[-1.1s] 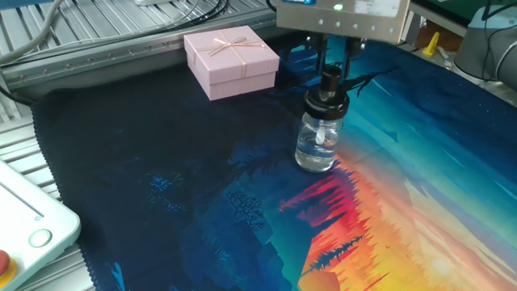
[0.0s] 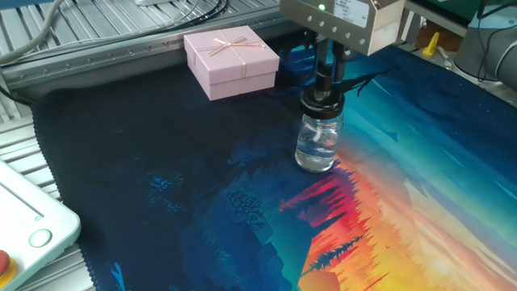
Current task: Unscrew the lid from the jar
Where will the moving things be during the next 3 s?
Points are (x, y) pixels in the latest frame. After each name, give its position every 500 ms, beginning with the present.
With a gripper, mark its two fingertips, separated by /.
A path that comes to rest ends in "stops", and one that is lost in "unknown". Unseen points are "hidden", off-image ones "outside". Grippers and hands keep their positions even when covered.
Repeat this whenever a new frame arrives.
black pump lid with tube: (322, 95) (330, 91) (326, 91) (333, 95) (332, 93) (334, 86) (336, 85)
robot gripper: (319, 75)/(337, 84) (326, 69)/(346, 77) (322, 69)/(343, 76) (330, 73)/(350, 81) (330, 70)/(350, 78) (332, 63)/(353, 72) (334, 63)/(355, 71)

